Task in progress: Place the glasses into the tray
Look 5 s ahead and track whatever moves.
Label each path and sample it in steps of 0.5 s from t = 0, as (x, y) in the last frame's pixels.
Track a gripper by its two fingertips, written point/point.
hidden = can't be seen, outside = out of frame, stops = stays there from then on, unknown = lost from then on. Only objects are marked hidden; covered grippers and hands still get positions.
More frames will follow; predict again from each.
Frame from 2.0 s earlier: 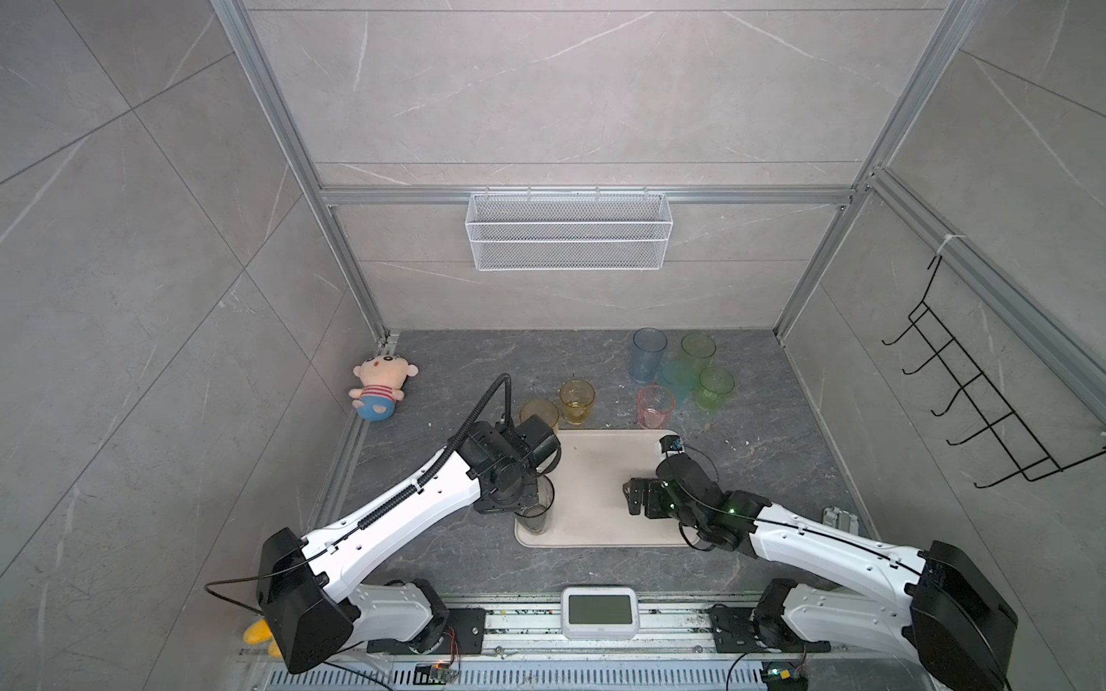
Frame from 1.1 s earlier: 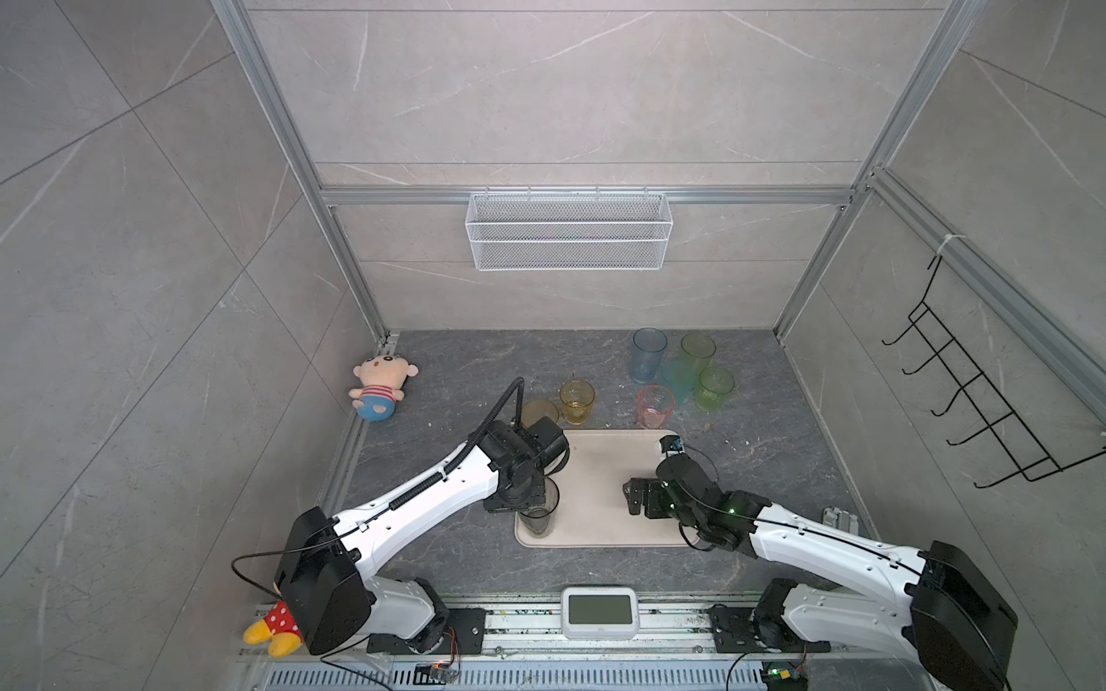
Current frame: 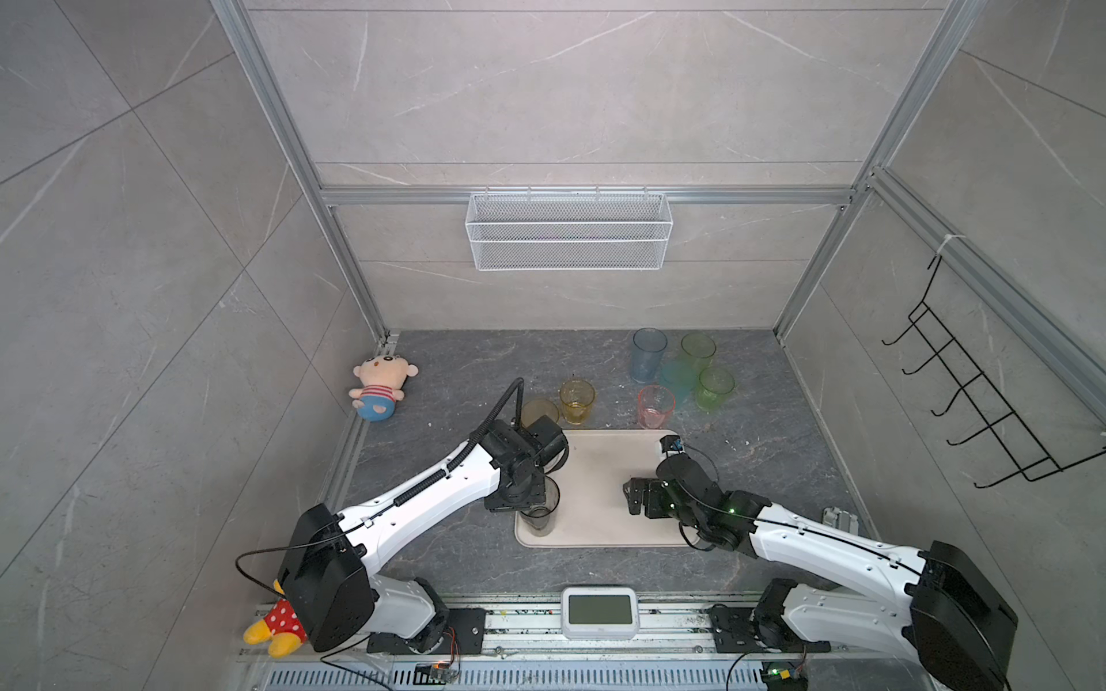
robot's left gripper: (517, 502)/(521, 501) (509, 498)/(527, 495) (481, 464)/(516, 458) (441, 440)/(493, 432) (451, 424)/(501, 422) (449, 422)/(499, 419) (450, 423)/(500, 419) (452, 424)/(501, 421) (454, 424)/(503, 421) stops
robot's right gripper: (624, 488)/(663, 488) (624, 488)/(664, 488) (627, 486)/(667, 486) (630, 440)/(675, 442) (627, 384)/(676, 384) (636, 346)/(681, 351) (636, 328)/(676, 336) (637, 328)/(672, 335) (639, 335)/(667, 339) (647, 335)/(671, 338) (653, 343)/(669, 345)

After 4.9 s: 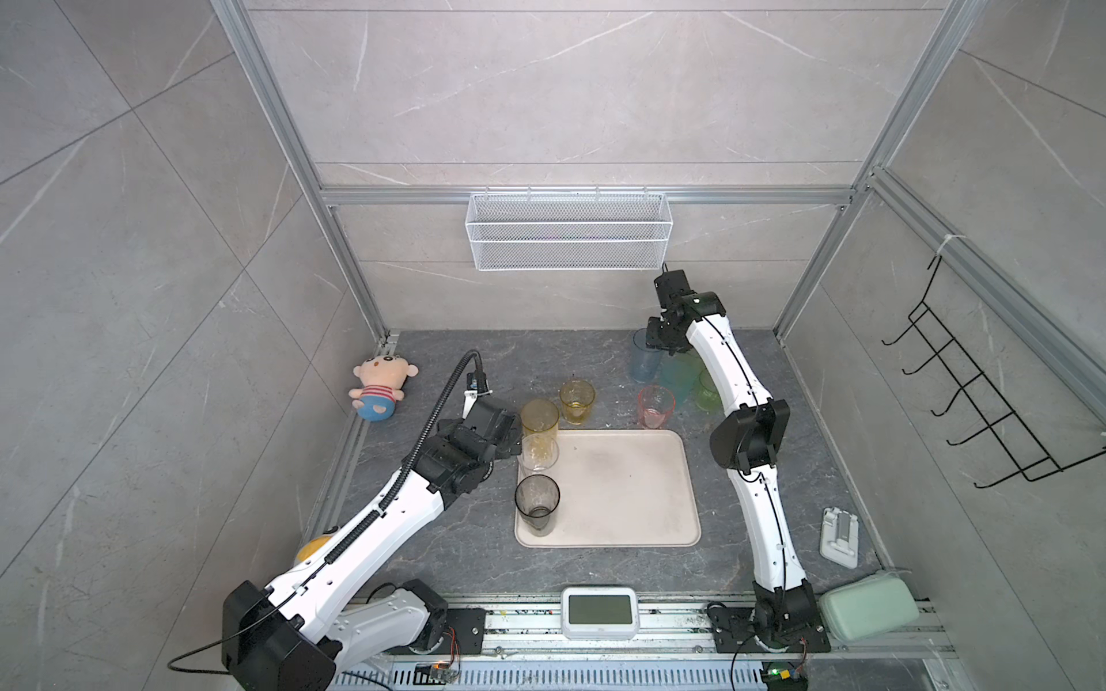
blue glass: (646, 354) (646, 354) (641, 352) (637, 349) (633, 345) (620, 372) (613, 413) (612, 424) (610, 429) stops
robot's right gripper: (652, 342)/(671, 344) (653, 345)/(665, 347) (655, 347)/(660, 347) (653, 347)/(655, 348) (658, 327)/(660, 327) (640, 367)/(643, 367) (633, 405)/(635, 404) (631, 421)/(633, 421) stops

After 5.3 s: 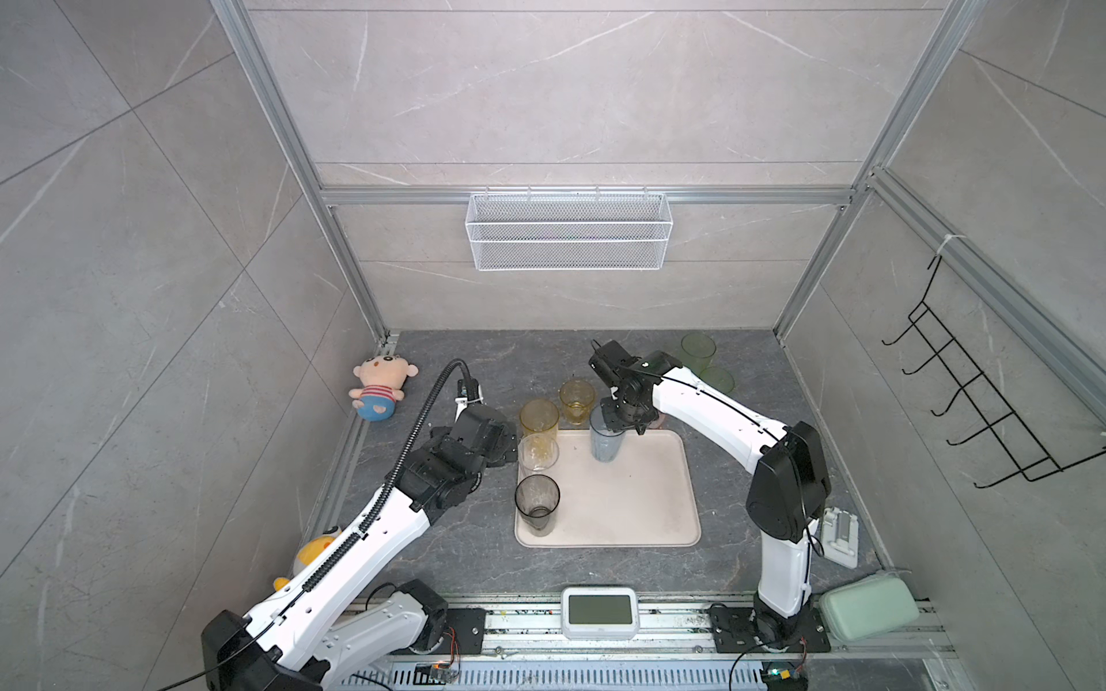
robot's right gripper: (616, 424)/(630, 421) (610, 413)/(630, 409) (618, 397)/(642, 392) (650, 373)/(677, 371) (680, 356)/(707, 358) (691, 356)/(717, 360) (687, 368)/(712, 372) (686, 372)/(709, 376) (684, 376)/(701, 379) (682, 378)/(694, 380) (684, 378)/(690, 379)

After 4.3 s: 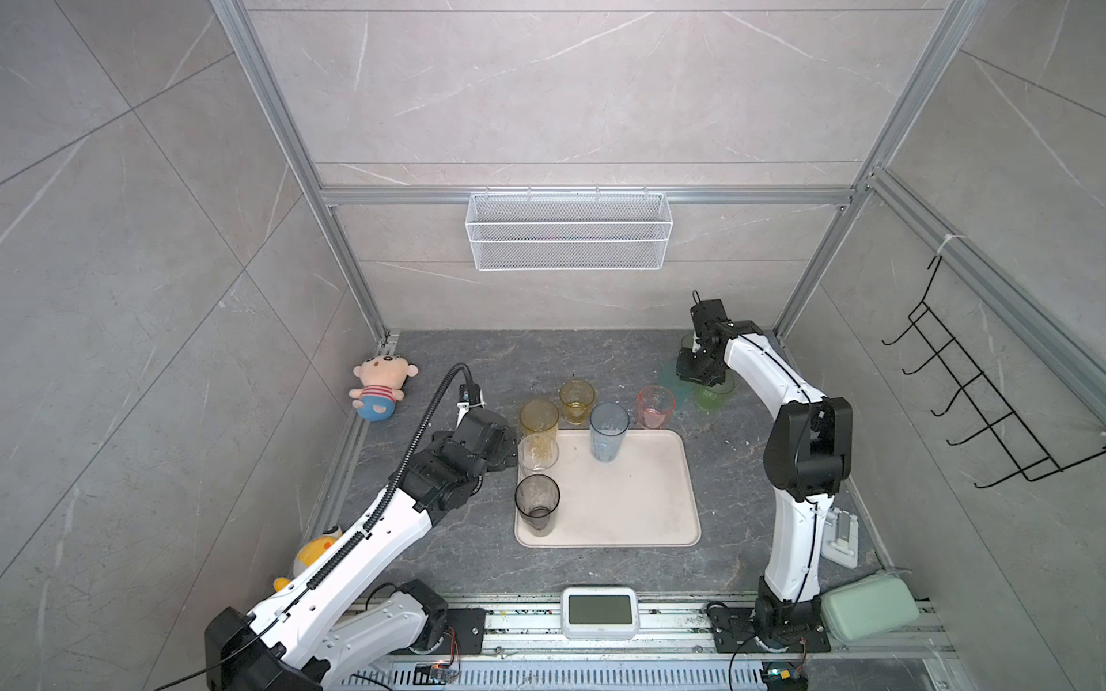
frosted teal glass: (676, 384) (673, 384) (671, 384) (673, 377) (680, 366) (680, 376) (669, 409) (650, 451) (630, 480) (618, 478) (607, 477)
robot's right gripper: (682, 377)/(695, 379) (683, 377)/(691, 379) (686, 378)/(688, 379) (691, 373)/(692, 373) (702, 364)/(703, 365) (708, 365)/(709, 365) (696, 405)/(697, 405) (679, 450)/(681, 450) (646, 472)/(647, 471) (633, 473)/(634, 472) (625, 468)/(626, 467)

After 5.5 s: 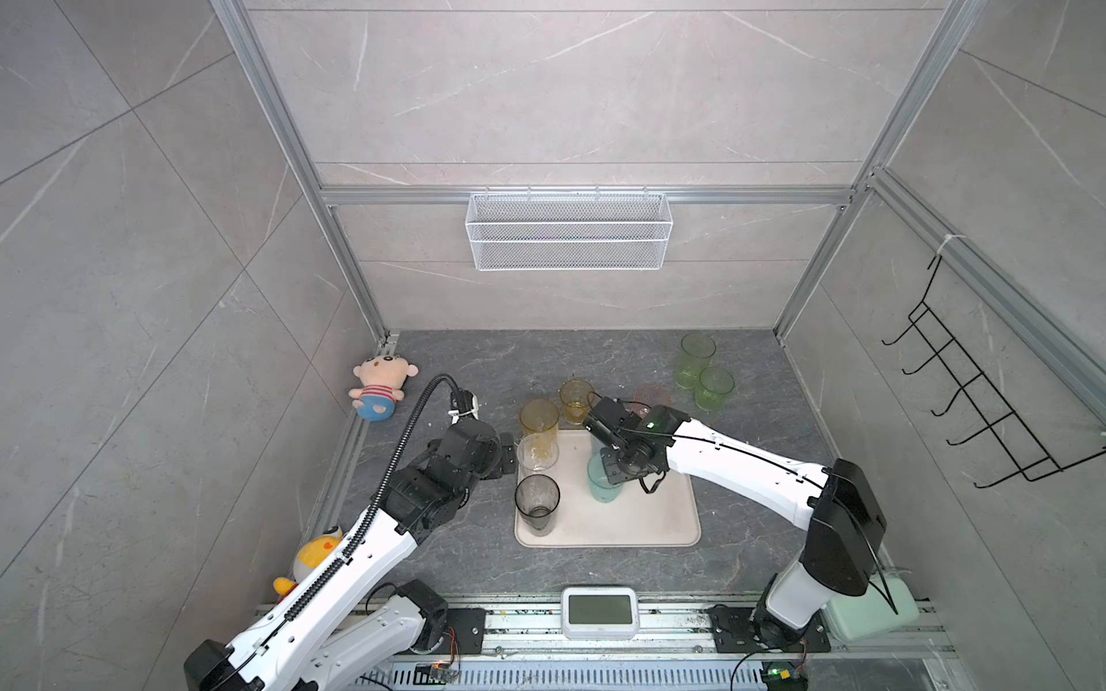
robot's right gripper: (624, 466)/(625, 466) (624, 464)/(625, 464) (623, 462)/(626, 462) (615, 457)/(627, 454) (619, 435)/(638, 431) (649, 385)/(673, 383) (672, 353)/(698, 356) (690, 344)/(716, 352) (701, 341)/(724, 350) stops

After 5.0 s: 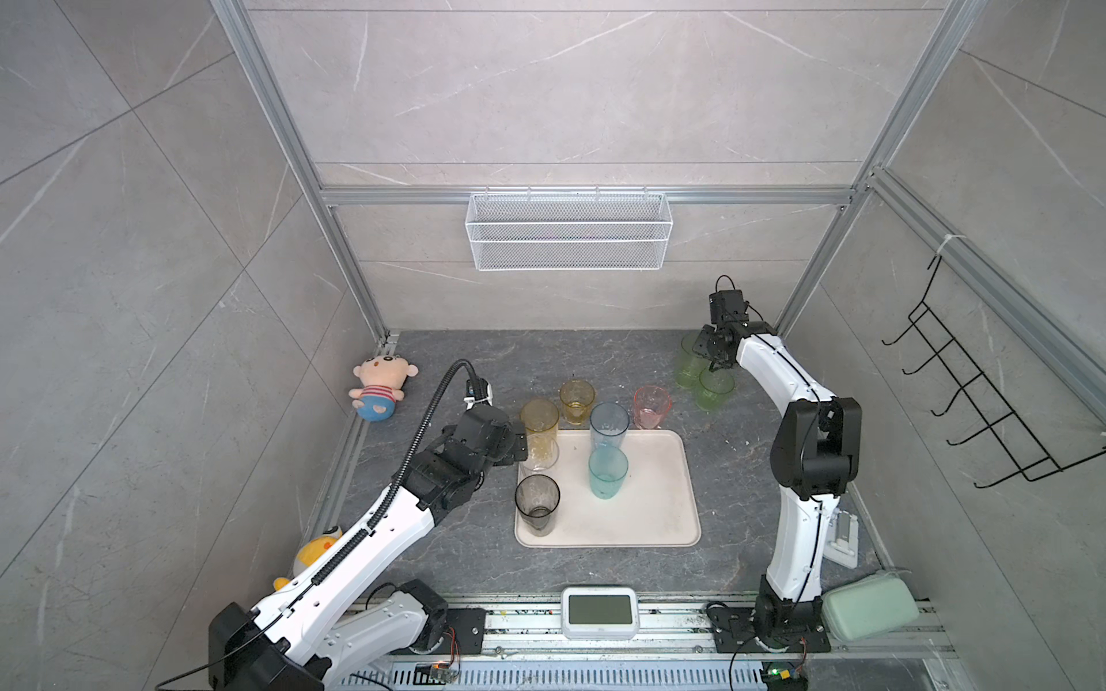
tall green glass: (693, 359) (693, 359) (693, 359) (688, 356) (684, 354) (679, 354) (676, 351) (666, 375) (670, 430) (656, 481) (631, 511)
robot's right gripper: (703, 346)/(721, 354) (706, 346)/(719, 353) (705, 351)/(713, 355) (707, 354)/(710, 355) (703, 355)/(705, 356) (699, 354)/(701, 355) (700, 351)/(702, 352) (691, 372)/(693, 373) (697, 422)/(699, 422) (682, 473)/(685, 473) (639, 502)/(641, 501)

